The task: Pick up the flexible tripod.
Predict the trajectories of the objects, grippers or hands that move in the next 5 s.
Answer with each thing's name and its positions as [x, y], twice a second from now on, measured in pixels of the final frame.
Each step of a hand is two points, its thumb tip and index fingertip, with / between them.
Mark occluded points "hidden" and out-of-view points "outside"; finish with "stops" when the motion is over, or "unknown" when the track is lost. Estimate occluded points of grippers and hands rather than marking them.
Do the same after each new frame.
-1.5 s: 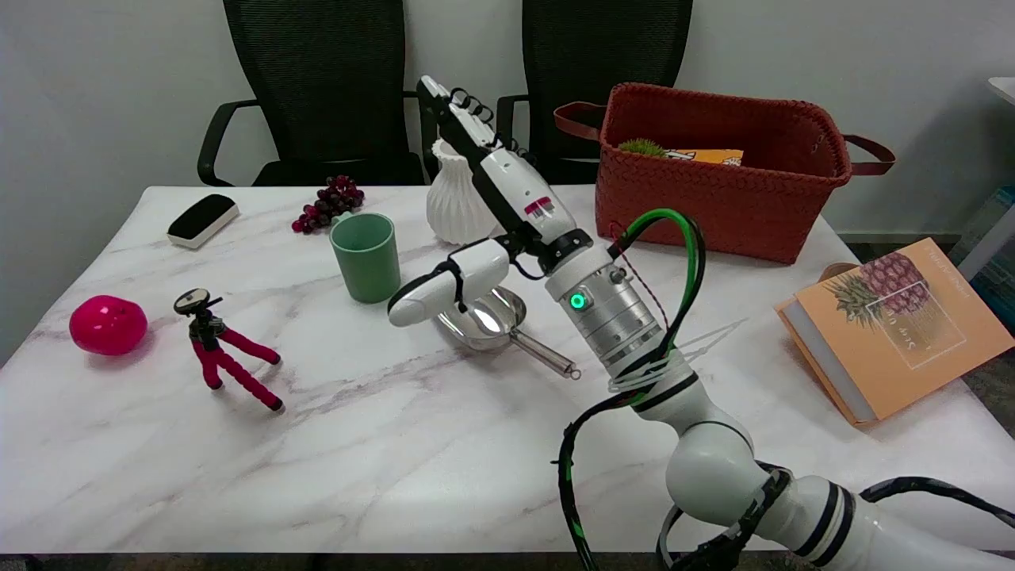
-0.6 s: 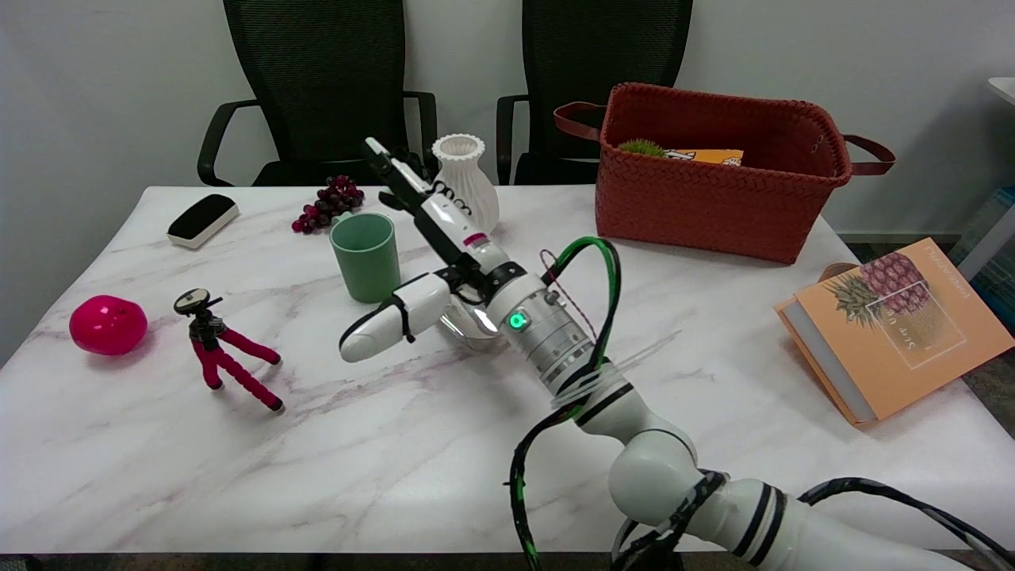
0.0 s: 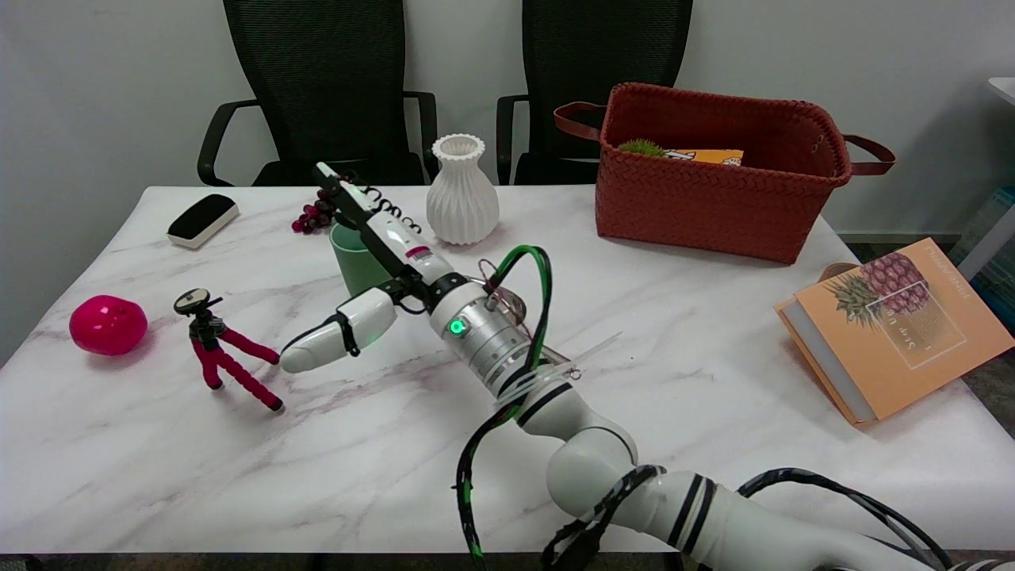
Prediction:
five-fingered robot hand: [284, 363]/[317, 165] [261, 375]/[299, 191] [238, 388]/[281, 218] [216, 400]/[263, 244] [220, 425]/[258, 258] [220, 430]/[257, 263] [213, 427]/[252, 259] [201, 424]/[244, 257] [193, 426]/[237, 260] [192, 431]/[231, 273] [192, 432]/[220, 294]

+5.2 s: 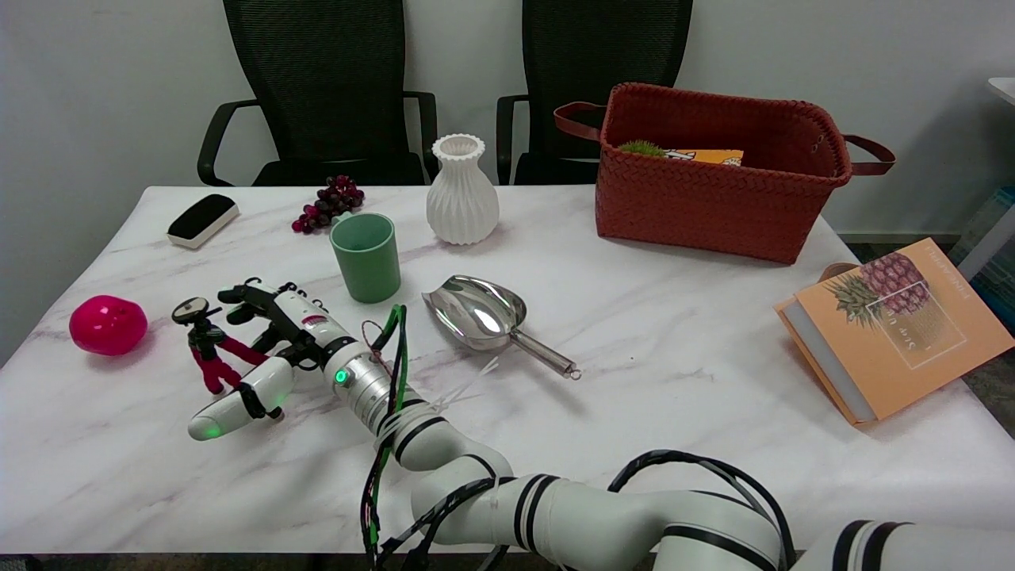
red flexible tripod: [220, 354] [219, 357] [219, 358] [219, 358] [219, 358] [219, 358] [222, 363] [240, 368] [255, 371] [266, 364] [278, 350]
five-fingered robot hand: [192, 431]/[219, 295] [195, 427]/[229, 279] [192, 423]/[231, 266] [176, 422]/[218, 259] [157, 432]/[203, 266] [153, 440]/[197, 280] [155, 443]/[197, 288] [156, 438]/[187, 319] [152, 426]/[197, 347] [159, 412]/[215, 346] [174, 399]/[228, 332]

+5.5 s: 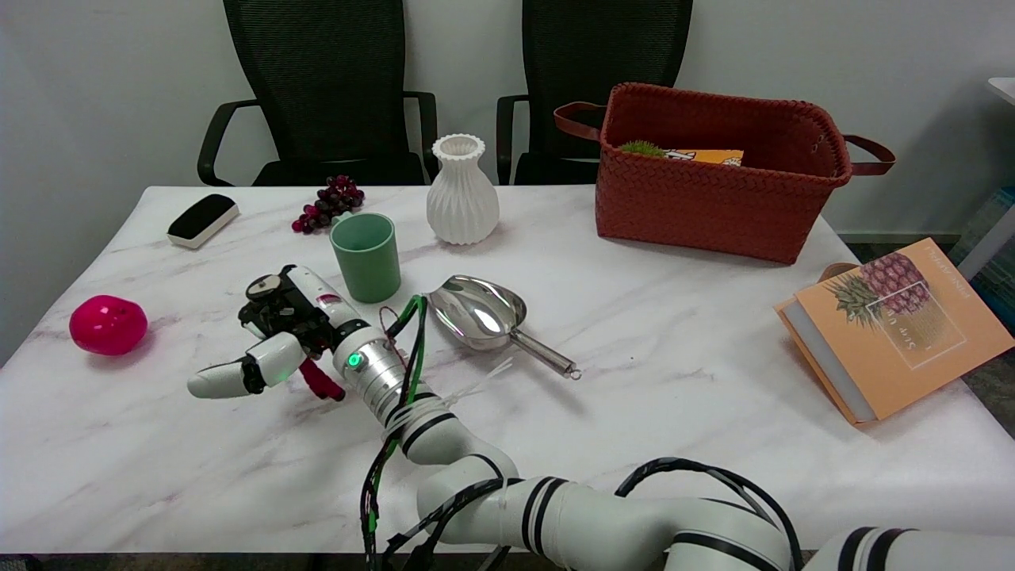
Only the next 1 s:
red flexible tripod: [290, 336] [316, 312] [331, 298]
five-fingered robot hand: [190, 385]/[241, 319] [214, 352]/[267, 292] [228, 332]/[282, 276]

